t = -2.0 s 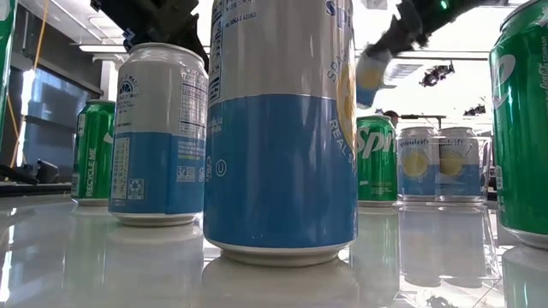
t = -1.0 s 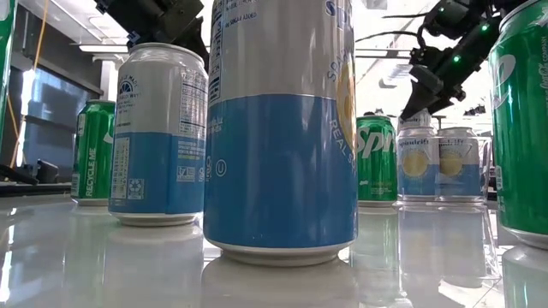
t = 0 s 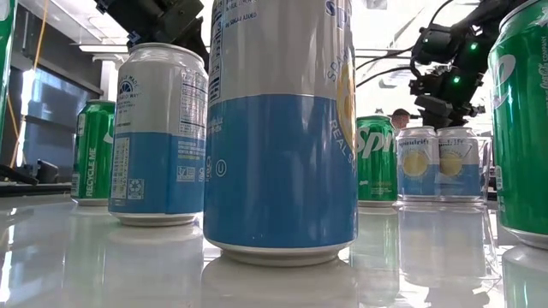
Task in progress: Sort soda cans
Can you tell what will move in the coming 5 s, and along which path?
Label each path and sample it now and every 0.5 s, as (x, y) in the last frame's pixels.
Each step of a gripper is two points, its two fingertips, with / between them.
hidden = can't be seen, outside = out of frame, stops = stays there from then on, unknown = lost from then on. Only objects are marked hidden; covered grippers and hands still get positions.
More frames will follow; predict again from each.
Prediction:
blue and white Spindrift can: (282, 125) (282, 125) (282, 125) (282, 125) (282, 125) (282, 125) (283, 124) (284, 125) (306, 106) (345, 73) (383, 41)
robot's left gripper: (199, 80)/(217, 79) (199, 80)/(217, 79) (197, 71)/(209, 75) outside outside outside outside outside outside outside outside
robot's right gripper: (424, 149)/(436, 148) (421, 144)/(436, 144) (374, 88)/(382, 98) outside/(347, 16) outside outside outside/(215, 31) outside/(232, 63) (281, 62)/(269, 85) (330, 52)/(340, 59) (368, 17)/(381, 25)

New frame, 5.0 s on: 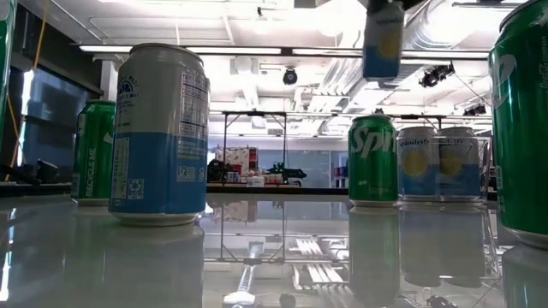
blue and white Spindrift can: (383, 41) (398, 93) (402, 133) hidden hidden hidden hidden hidden hidden hidden hidden
blue and white Spindrift can: (160, 135) (160, 135) (160, 135) (160, 135) (160, 135) (160, 135) (160, 135) (160, 135) (160, 135) (164, 136) (182, 140)
robot's left gripper: outside outside outside outside outside outside outside outside outside (144, 45)/outside (142, 79)/(101, 35)
robot's right gripper: (368, 17)/(381, 25) (377, 72)/(392, 80) (387, 116)/(403, 124) (392, 134)/(408, 142) (390, 134)/(409, 143) (386, 114)/(404, 124) (352, 43)/(362, 62) outside/(254, 16) outside/(195, 34) (173, 56)/(203, 77) (197, 76)/(222, 87)

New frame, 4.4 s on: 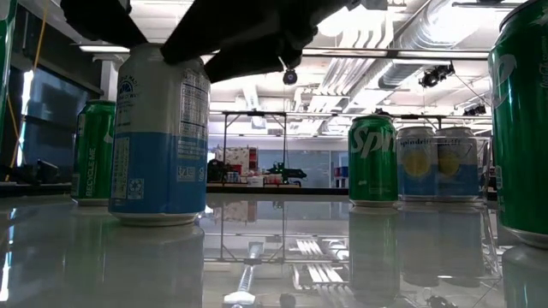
blue and white Spindrift can: (160, 135) (178, 139) (197, 143) (212, 145) (213, 144) (215, 145) (219, 146) (221, 147) (235, 135) (285, 88) (358, 107)
robot's left gripper: (144, 46)/outside (150, 78)/(113, 38) (114, 60)/outside (151, 93)/(129, 77) (144, 89)/(120, 69) (144, 89)/(121, 69) (144, 89)/(120, 69) (140, 85)/(115, 64) (140, 85)/(115, 63) (138, 80)/(111, 57) (143, 71)/(120, 48)
robot's right gripper: (171, 52)/(202, 75) (190, 75)/(216, 88) (234, 77)/(256, 81) (210, 57)/(229, 72) (193, 58)/(199, 90) (190, 73)/(195, 92) (201, 78)/(203, 94) (204, 100)/(204, 112) (215, 105)/(223, 112) (275, 30)/(287, 39) (377, 65)/(392, 66)

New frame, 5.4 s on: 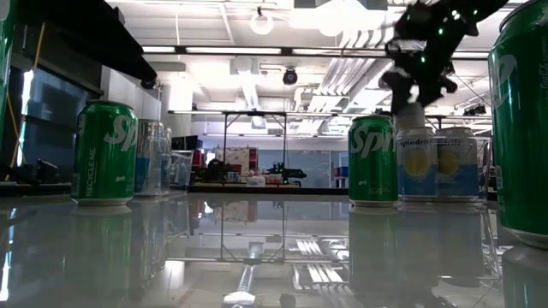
robot's left gripper: (153, 77)/(138, 58) (157, 79)/(146, 61) (157, 79)/(145, 61) (164, 70)/(152, 48) outside outside outside outside outside (17, 92)/outside outside
robot's right gripper: (391, 113)/(409, 114) (402, 142)/(419, 141) (407, 158)/(424, 155) (401, 142)/(421, 140) (380, 81)/(397, 86) (367, 38)/(377, 51) (371, 35)/(377, 49) stops

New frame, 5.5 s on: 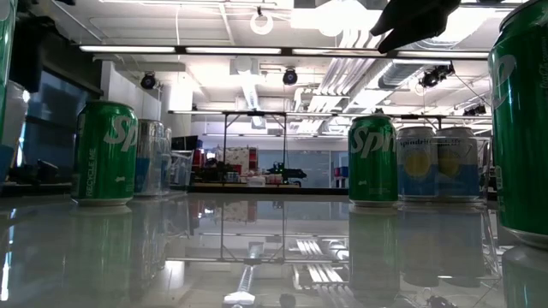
blue and white Spindrift can: (5, 133) hidden hidden (7, 113) (81, 72) (182, 99) (219, 145) (221, 152) stops
robot's left gripper: (30, 90)/outside outside outside outside (59, 40)/outside (184, 101)/(190, 86) (203, 133)/(214, 127) (206, 125)/(212, 115) (195, 43)/(199, 18) (211, 94)/(202, 74) (213, 120)/(196, 110)
robot's right gripper: (371, 34)/(378, 50) (372, 33)/(378, 50) (371, 33)/(379, 51) (372, 34)/(379, 51) (374, 36)/(381, 52) (375, 35)/(381, 53) (377, 38)/(383, 55) (373, 43)/(379, 60) (272, 10)/(280, 40) (230, 75)/(250, 87) (238, 99)/(259, 109)

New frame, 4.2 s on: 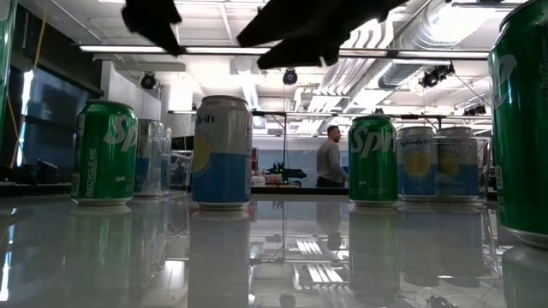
blue and white Spindrift can: (222, 153) (222, 153) (222, 153) (220, 153) (222, 153) (221, 153) (263, 109) (334, 47) (376, 113) (385, 141) hidden
robot's left gripper: (181, 57)/(180, 31) (213, 107)/(201, 97) (212, 117)/(196, 104) (196, 114)/(175, 93) (183, 89)/(164, 70) (143, 87)/(111, 69) (143, 83)/(115, 65) (161, 74)/(157, 48) (219, 94)/(230, 85) (245, 76)/(259, 71) (245, 77)/(262, 64)
robot's right gripper: (241, 38)/(259, 61) (238, 94)/(260, 104) (239, 106)/(260, 114) (249, 107)/(267, 111) (218, 63)/(238, 79) (200, 106)/(220, 120) (204, 109)/(219, 118) (318, 25)/(327, 28) (358, 86)/(368, 90) (371, 124)/(382, 127) (369, 146)/(382, 147)

